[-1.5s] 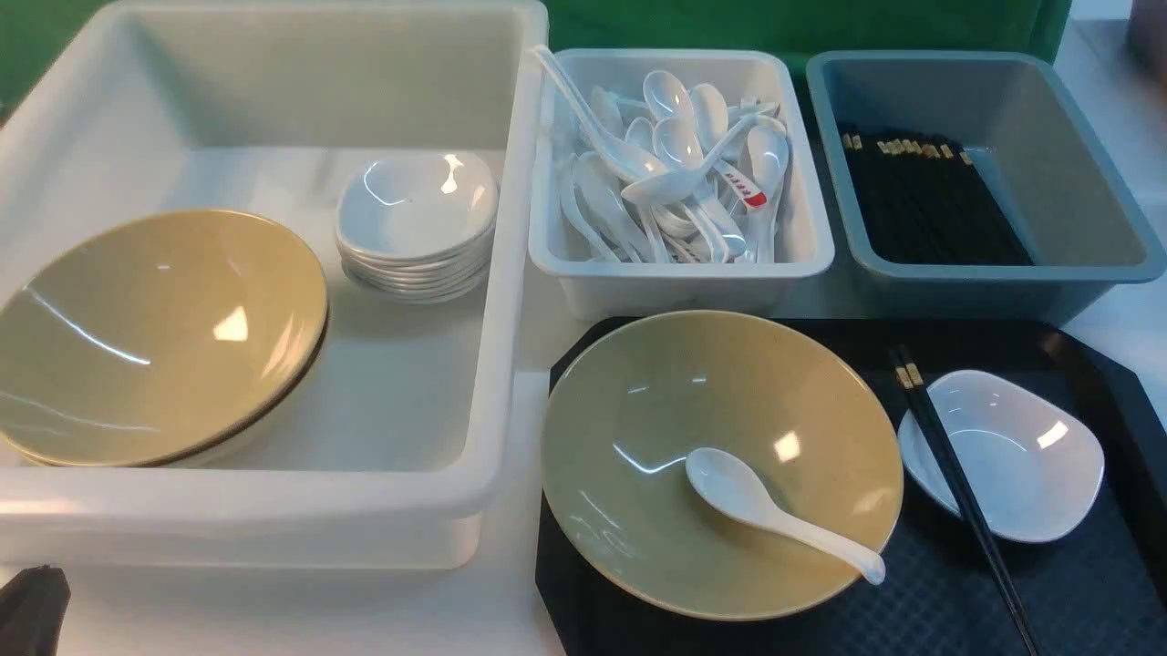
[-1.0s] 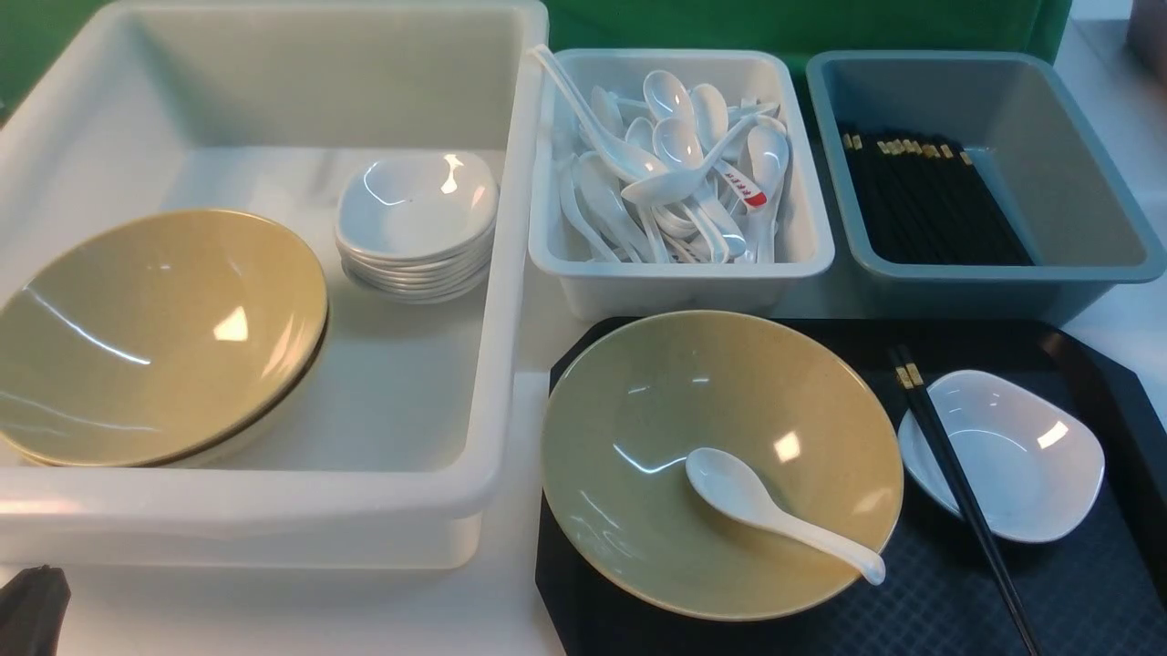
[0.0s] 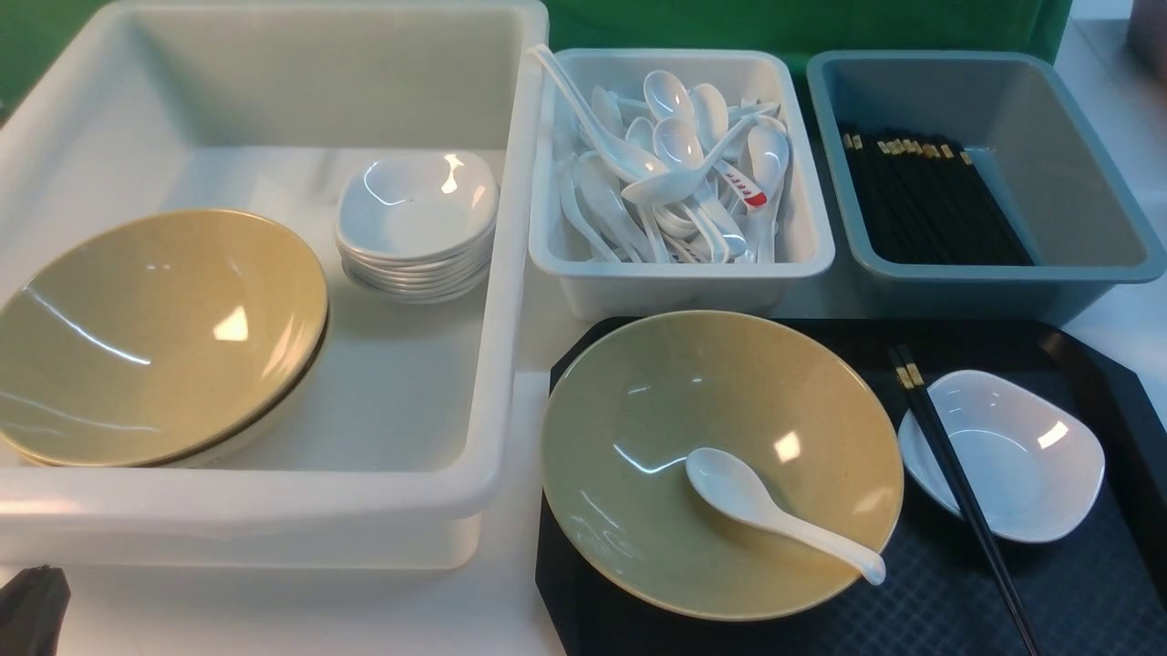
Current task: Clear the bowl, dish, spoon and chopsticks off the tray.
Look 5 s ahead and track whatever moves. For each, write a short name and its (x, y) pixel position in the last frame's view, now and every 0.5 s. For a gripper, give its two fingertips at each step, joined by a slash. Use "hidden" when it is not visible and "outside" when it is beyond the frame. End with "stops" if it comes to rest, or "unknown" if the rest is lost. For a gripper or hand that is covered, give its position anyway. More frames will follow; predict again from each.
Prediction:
black chopsticks with gold bands: (966, 499) (966, 499) (966, 499) (966, 499) (966, 499) (966, 499) (966, 499) (966, 503) (980, 507) (993, 434) (985, 146)
robot's left gripper: (50, 593)/(50, 593) (50, 593)/(50, 593) (90, 535)/(90, 535) (24, 477)/(24, 477) (56, 403)/(56, 403) (356, 416)/(356, 416) (546, 512)/(546, 512) (545, 513)/(545, 513) (557, 497)/(557, 497) (554, 495)/(554, 495) (621, 383)/(621, 383)
robot's right gripper: outside outside outside outside outside (1081, 436)/(1087, 432) (934, 456)/(990, 436) (906, 436)/(950, 422) (932, 469)/(963, 458) (939, 457)/(959, 450) (938, 78)/(962, 74)

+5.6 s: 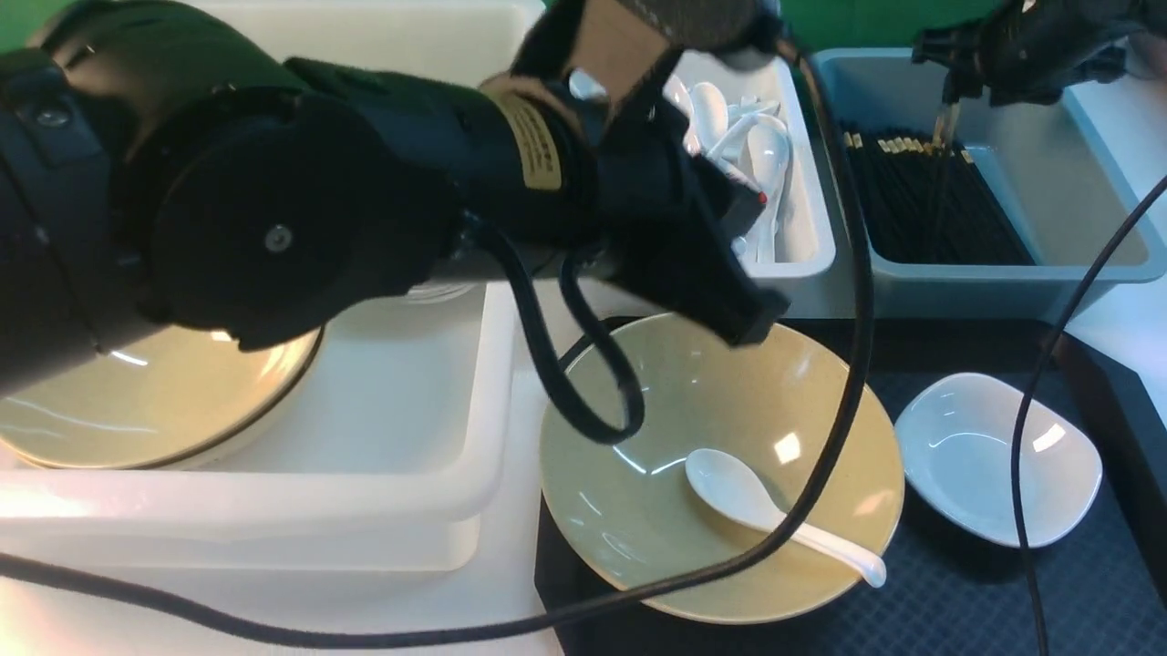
large tan bowl: (722, 465) (722, 465) (722, 465) (722, 465) (722, 465) (722, 465) (722, 465) (722, 465) (722, 465) (722, 465) (748, 466)
white soup spoon: (775, 512) (775, 512) (775, 512) (775, 512) (778, 508) (741, 329) (697, 135) stops
black chopsticks with gold bands: (941, 193) (975, 200) (1003, 206) stops
robot's left gripper: (739, 209)/(739, 209) (474, 184)/(474, 184) (378, 468)/(378, 468) (440, 540)/(440, 540) (446, 530)/(446, 530) (447, 521)/(447, 521) (463, 459)/(463, 459) (525, 385)/(526, 385) (589, 271)/(638, 292) (615, 324)/(660, 361) (614, 364)/(643, 386)
robot's right gripper: (944, 93)/(988, 99) (923, 69)/(990, 45) (775, 362)/(825, 307) (718, 522)/(753, 458) (772, 561)/(806, 501) (778, 498)/(791, 478) (686, 38)/(708, 29) (715, 48)/(791, 33) (909, 132)/(972, 94) (1066, 358)/(1111, 330) (1077, 359)/(1116, 336)

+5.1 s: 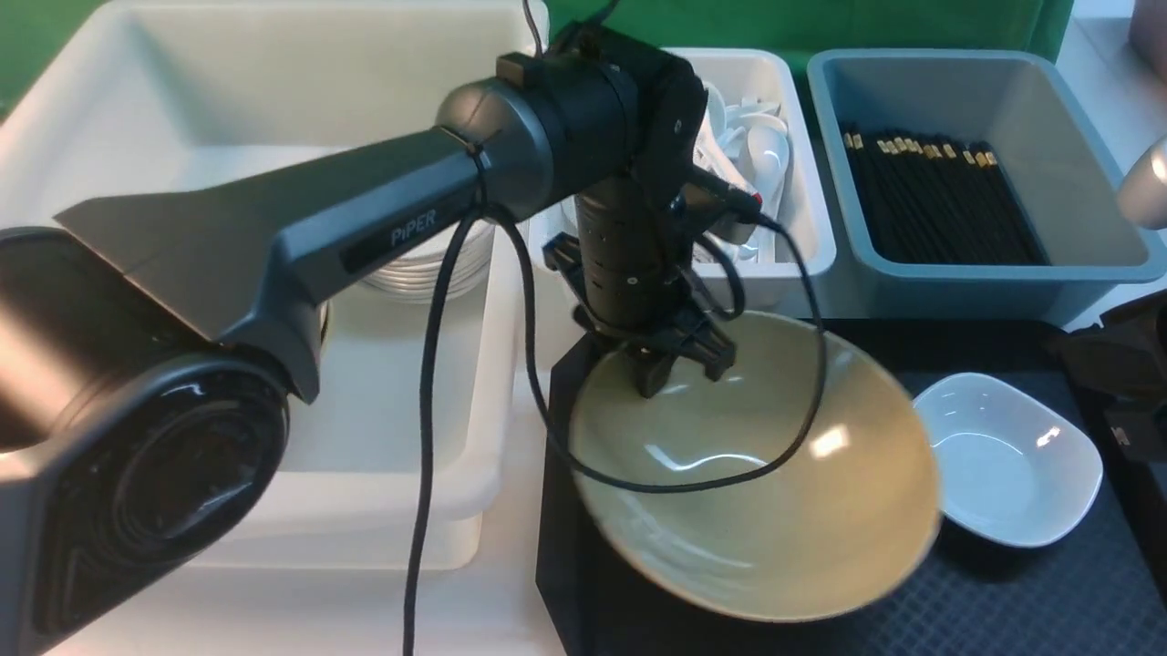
large tan bowl: (755, 466) (646, 341) (394, 192) (158, 294) (148, 326) stops
small white dish: (997, 459) (997, 459) (997, 459) (997, 459) (997, 459) (997, 459) (997, 459) (1009, 466) (951, 397) (598, 221) (310, 98)
robot's left gripper: (639, 377)/(653, 387) (669, 233)/(671, 234) (113, 97)/(116, 97) (4, 297)/(9, 295) outside/(18, 325) (305, 197)/(390, 206) (786, 393)/(856, 434) (902, 431)/(962, 465) (924, 390)/(926, 391) (455, 24)/(456, 24) (227, 26)/(229, 26)
robot's right gripper: (1074, 359)/(1113, 335) (1057, 385)/(1093, 361) (959, 195)/(963, 190) (816, 303)/(819, 297) (814, 296)/(817, 290) (867, 257)/(871, 251) outside outside outside (1044, 356)/(1049, 351) (757, 313)/(762, 308)

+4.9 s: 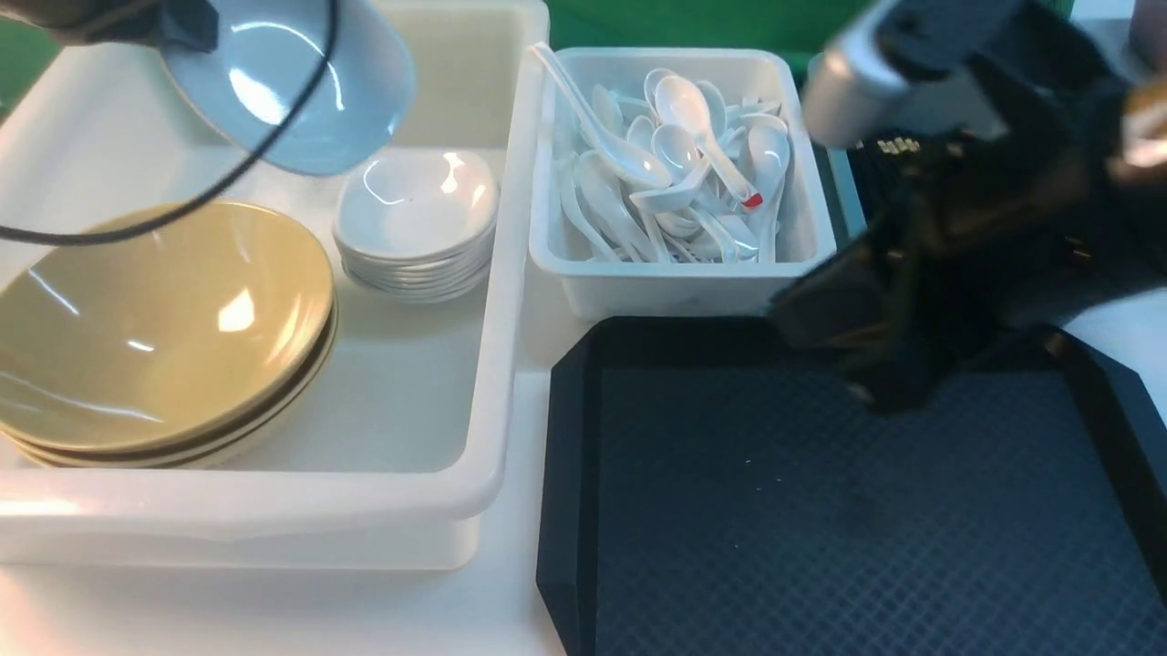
small white dish: (288, 77) (372, 156) (387, 184) (416, 195) stops
robot's left gripper: (206, 32)/(208, 32) (315, 139)/(322, 138) (310, 141)/(386, 147) (295, 58)/(339, 63) (166, 10)/(166, 10) (35, 364)/(35, 364) outside outside/(0, 555) stops
robot's right gripper: (785, 321)/(789, 316) (755, 329)/(760, 323) (753, 323)/(757, 318) (756, 331)/(761, 325) (770, 280)/(775, 274) (763, 255)/(768, 249) (924, 216)/(931, 210) outside outside outside outside

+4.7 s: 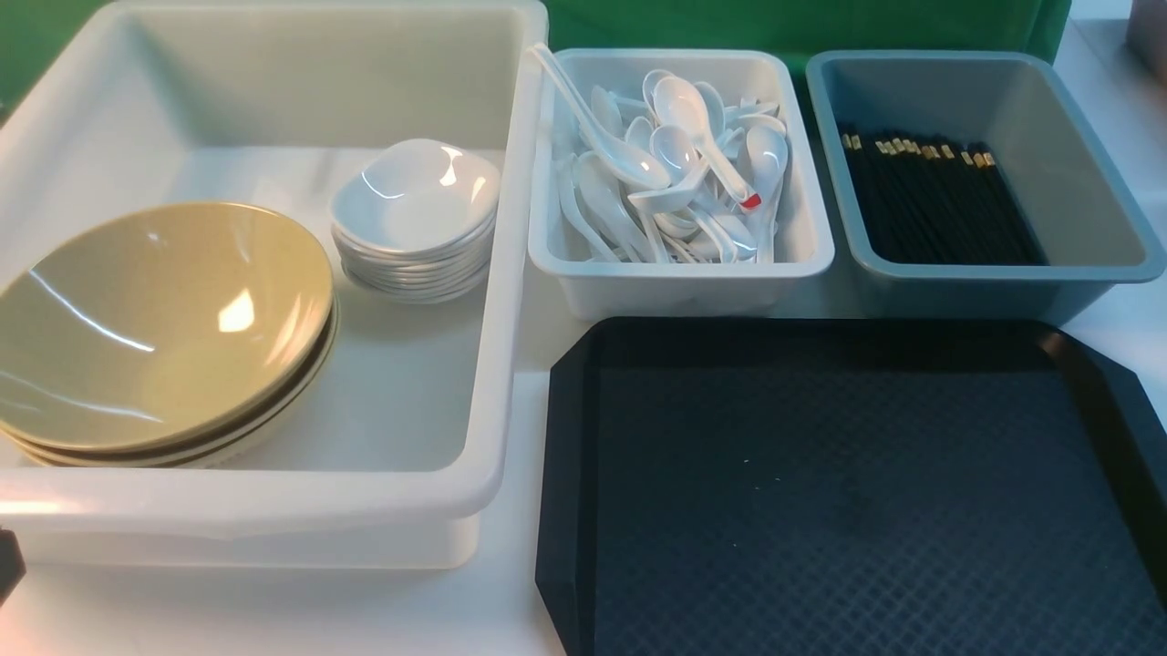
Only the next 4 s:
robot's left gripper: (1, 556)/(1, 556) (1, 557)/(1, 557) (1, 557)/(1, 557) (38, 552)/(38, 552) (24, 557)/(24, 557) (43, 593)/(43, 593) stops

